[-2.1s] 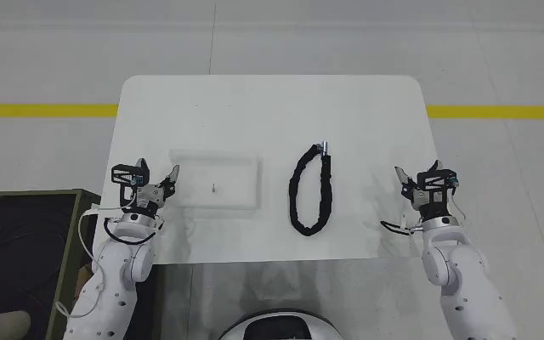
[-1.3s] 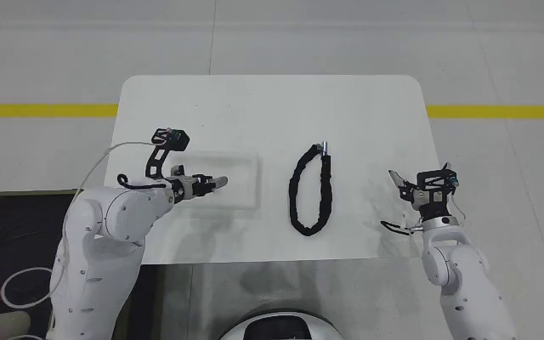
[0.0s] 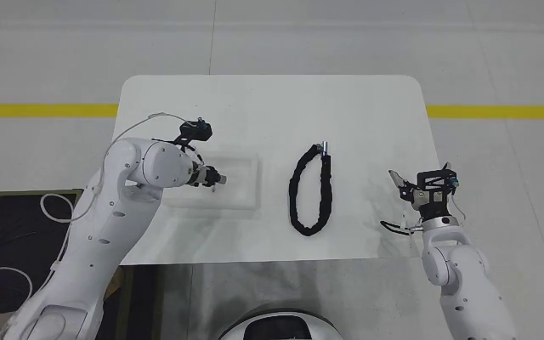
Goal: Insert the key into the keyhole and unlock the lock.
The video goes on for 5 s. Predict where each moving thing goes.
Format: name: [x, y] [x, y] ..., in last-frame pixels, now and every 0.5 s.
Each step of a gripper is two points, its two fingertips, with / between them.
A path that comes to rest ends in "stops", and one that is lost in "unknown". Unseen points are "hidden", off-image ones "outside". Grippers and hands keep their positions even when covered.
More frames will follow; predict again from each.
small silver key: [213, 188] hidden hidden [212, 186] [212, 183] [212, 181] [212, 164] [212, 152] stops
robot's left gripper: [197, 175]/[228, 180] [208, 185]/[224, 188] [212, 185]/[216, 186] [203, 182]/[214, 184] [208, 178]/[213, 179] [212, 173]/[213, 174] [216, 154]/[216, 154] [204, 145]/[204, 145] stops
robot's right gripper: [389, 173]/[445, 165] [389, 173]/[445, 165] [389, 173]/[445, 165] [389, 173]/[445, 165] [389, 173]/[445, 165] [389, 173]/[445, 165] [389, 173]/[445, 165] [389, 173]/[445, 165] [389, 173]/[445, 165] [330, 161]/[378, 152] [304, 164]/[350, 155]

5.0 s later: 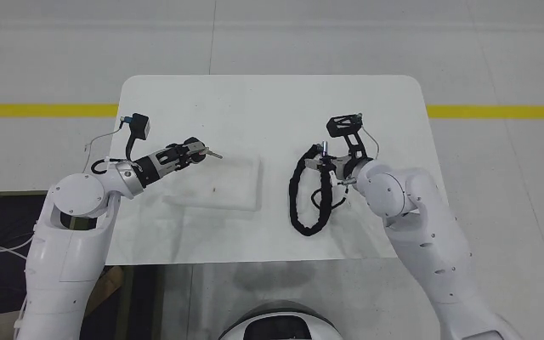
black fabric-covered chain lock: [310, 189] [310, 189] [310, 189] [311, 190] [318, 186] [313, 192] [305, 201] [303, 201] [302, 196] [297, 187] [294, 182]
robot's right gripper: [304, 164]/[350, 155] [302, 167]/[346, 158] [314, 168]/[338, 162] [325, 163]/[326, 162] [336, 161]/[337, 161] [316, 169]/[317, 169] [305, 182]/[316, 178] [309, 183]/[318, 179] [313, 164]/[314, 164] [309, 164]/[309, 164] [314, 149]/[315, 149]

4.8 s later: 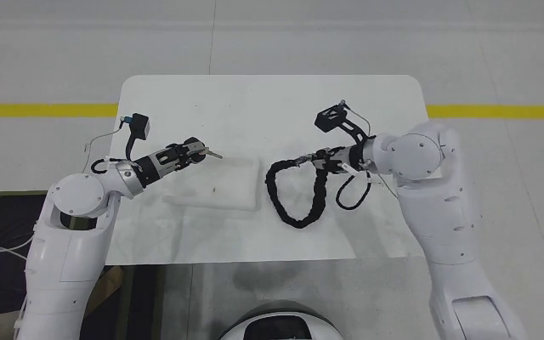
small silver key: [212, 153] [212, 153] [222, 149] [235, 143] [238, 143] [244, 143] [246, 146] [246, 147] [244, 144] [226, 139] [213, 142]
black fabric-covered chain lock: [297, 189] [291, 172] [286, 171] [284, 178] [287, 172] [281, 173] [275, 177] [275, 178] [271, 173] [284, 165] [285, 173]
robot's left gripper: [204, 145]/[204, 145] [204, 145]/[204, 145] [204, 143]/[204, 143] [226, 136]/[226, 136] [228, 139]/[228, 139] [233, 138]/[233, 137] [237, 140]/[237, 140] [239, 141]/[239, 141] [239, 142]/[239, 142] [223, 138]/[223, 137] [157, 99]/[157, 99]
robot's right gripper: [315, 163]/[316, 163] [306, 141]/[305, 141] [316, 136]/[315, 136] [284, 153]/[284, 153] [285, 151]/[285, 151] [282, 151]/[282, 150] [276, 154]/[276, 154] [275, 154]/[275, 154] [272, 154]/[272, 154] [287, 144]/[287, 143] [289, 148]/[288, 148]

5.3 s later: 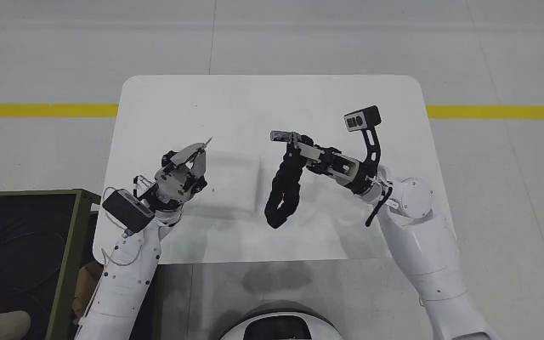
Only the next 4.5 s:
small silver key: [206, 144] [230, 173] [233, 181] [232, 188] [234, 191] [235, 194] stops
black fabric-covered chain lock: [286, 178] [303, 194] [292, 204] [282, 210] [276, 211] [271, 212] [269, 212] [267, 212] stops
robot's left gripper: [201, 150]/[201, 150] [229, 180]/[230, 180] [237, 189]/[237, 189] [228, 188]/[228, 188] [235, 205]/[235, 206] [232, 200]/[232, 200] stops
robot's right gripper: [292, 148]/[291, 148] [302, 166]/[301, 166] [290, 184]/[290, 184] [279, 190]/[279, 189] [276, 192]/[276, 192] [269, 193]/[270, 193] [267, 193]/[267, 193] [265, 193]/[266, 193] stops

